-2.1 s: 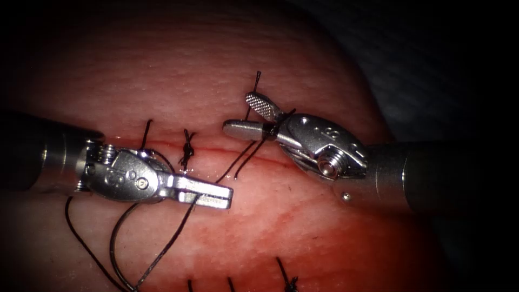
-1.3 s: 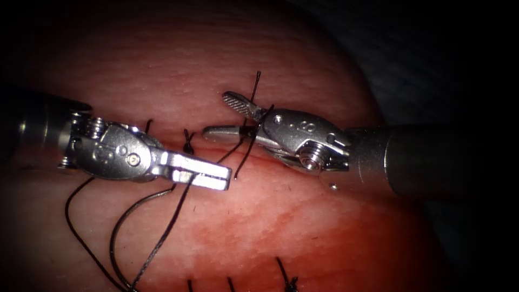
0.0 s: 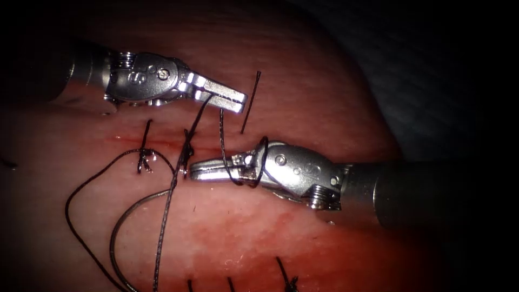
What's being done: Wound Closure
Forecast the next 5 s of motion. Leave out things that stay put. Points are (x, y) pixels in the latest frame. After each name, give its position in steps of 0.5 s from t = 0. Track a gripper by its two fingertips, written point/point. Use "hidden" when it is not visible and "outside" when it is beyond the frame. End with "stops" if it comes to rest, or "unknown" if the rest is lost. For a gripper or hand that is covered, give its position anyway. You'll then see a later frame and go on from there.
black suture thread: (169, 183) (167, 187) (163, 192) (173, 199) (182, 204) (184, 206) (184, 203) (183, 201) stops
left gripper: (246, 98)/(242, 109) (235, 113)/(231, 122) (226, 141)/(222, 149) (237, 159)/(235, 167) (251, 161)/(249, 170) (256, 157)/(254, 166) (254, 148)/(252, 157) (251, 141)/(249, 150) (250, 141)/(248, 150) (247, 143)/(246, 152) (242, 136)/(241, 145)
right gripper: (191, 175)/(191, 168) (186, 166)/(186, 159) (199, 143)/(200, 134) (202, 133)/(205, 125) (212, 125)/(224, 111) (228, 118)/(256, 96) (234, 117)/(265, 98) (234, 114)/(263, 99) (231, 107)/(251, 95) (233, 99)/(238, 94) (234, 110)/(239, 105)

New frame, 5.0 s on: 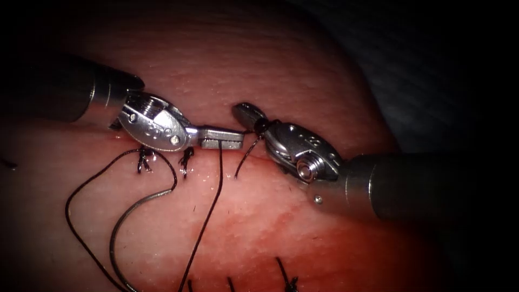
black suture thread: (180, 200) (180, 196) (190, 183) (196, 171) (203, 161) (207, 158) (209, 157) (211, 156) (212, 157) (212, 158) (202, 158)
left gripper: (242, 136)/(241, 145) (235, 107)/(234, 116) (241, 67)/(239, 76) (246, 33)/(245, 41) (252, 1)/(251, 7) (259, 0)/(258, 1) outside outside outside outside outside
right gripper: (234, 110)/(239, 105) (233, 122)/(238, 118) (223, 154)/(229, 149) (219, 171)/(226, 165) (217, 185)/(224, 178) (210, 195)/(218, 190) (205, 198)/(214, 193) (206, 202)/(215, 197) (206, 209)/(216, 204) (203, 211)/(213, 206) (186, 220)/(201, 209)

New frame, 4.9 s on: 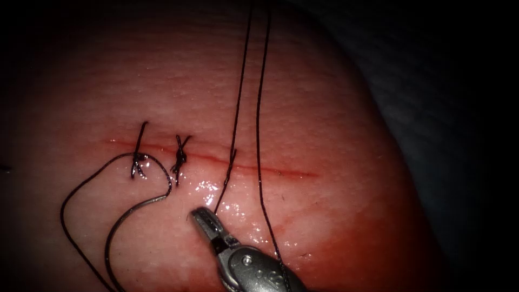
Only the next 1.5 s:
black suture thread: (208, 159) (178, 156) (162, 157) (151, 160)
right gripper: (192, 213)/(202, 208) (162, 244)/(195, 213) (167, 239)/(203, 201) (180, 225)/(215, 184)

